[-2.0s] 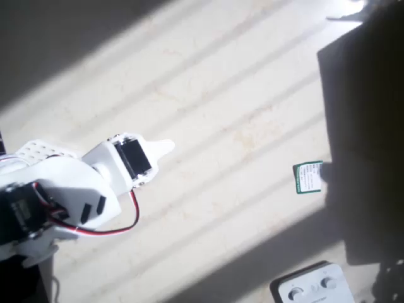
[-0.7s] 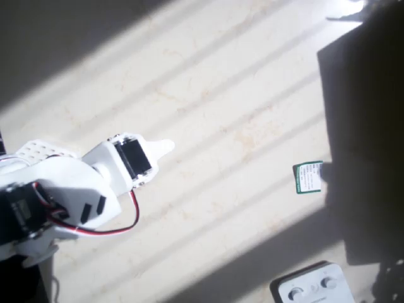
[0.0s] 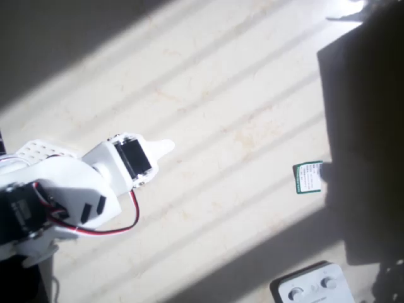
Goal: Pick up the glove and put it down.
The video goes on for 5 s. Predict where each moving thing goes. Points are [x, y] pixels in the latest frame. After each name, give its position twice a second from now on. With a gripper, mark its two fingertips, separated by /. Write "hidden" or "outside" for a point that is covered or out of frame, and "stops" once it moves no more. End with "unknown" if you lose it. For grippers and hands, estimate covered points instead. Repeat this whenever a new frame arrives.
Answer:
gripper: [167, 148]/[167, 147] [174, 146]/[174, 146] [208, 137]/[208, 137] outside outside outside outside outside outside outside [359, 112]/[362, 112]

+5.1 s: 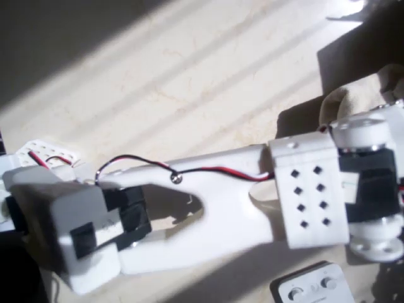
white knit glove: [369, 112] [366, 191] [331, 194] [331, 193] [332, 193] [333, 193] [334, 193] [334, 193] hidden [334, 193] [334, 193]
gripper: [357, 131]/[360, 130] [350, 205]/[354, 205] [306, 203]/[308, 203] [304, 202]/[327, 201] [350, 219]/outside [325, 103]/[385, 75] [343, 91]/[346, 90] [343, 91]/[343, 91] [367, 86]/[368, 85] [344, 112]/[345, 112] [253, 136]/[253, 135]

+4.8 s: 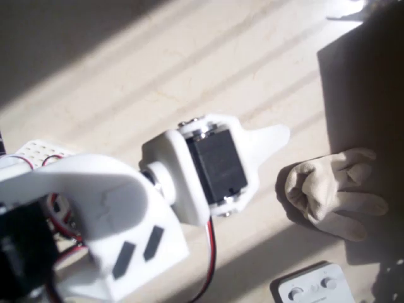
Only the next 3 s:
gripper: [284, 128]/[284, 128] [225, 142]/[225, 142] [214, 144]/[214, 144] [205, 143]/[205, 143] [204, 143]/[204, 143] [166, 153]/[166, 153] [165, 153]/[165, 153]

